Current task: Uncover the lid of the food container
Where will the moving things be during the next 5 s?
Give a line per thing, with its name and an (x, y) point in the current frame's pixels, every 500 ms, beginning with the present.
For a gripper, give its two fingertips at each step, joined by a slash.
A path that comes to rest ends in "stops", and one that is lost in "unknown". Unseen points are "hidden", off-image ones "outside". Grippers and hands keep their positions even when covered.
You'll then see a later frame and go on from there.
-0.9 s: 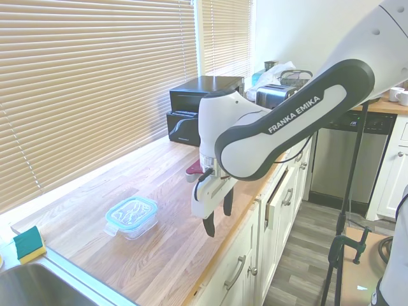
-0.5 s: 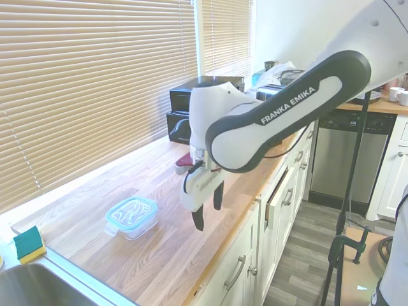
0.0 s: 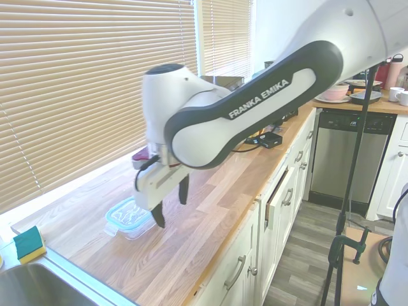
clear lid with blue rim: (131, 213) (131, 213) (131, 213) (131, 213) (131, 213) (131, 213) (131, 213) (131, 213) (130, 212) (129, 209) (134, 200)
robot gripper: (163, 228)/(183, 204) (112, 240)/(129, 212) (110, 240)/(124, 212) (111, 240)/(122, 211) (111, 244)/(121, 213) (113, 242)/(123, 212) (117, 240)/(126, 210) (116, 237)/(124, 213) (115, 231)/(120, 217) (115, 219)/(119, 212) (120, 196)/(122, 193)

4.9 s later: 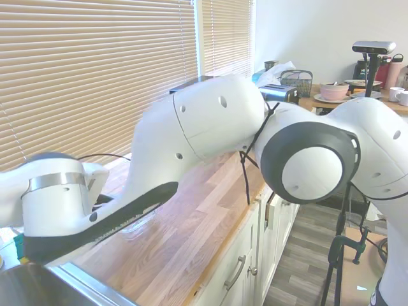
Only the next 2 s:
clear lid with blue rim: (131, 203) (144, 192) (161, 194) (185, 203) (195, 210)
robot gripper: (115, 203)/(117, 200) (133, 180)/(136, 177) (156, 178)/(160, 176) (199, 194)/(204, 191) (209, 203)/(215, 200)

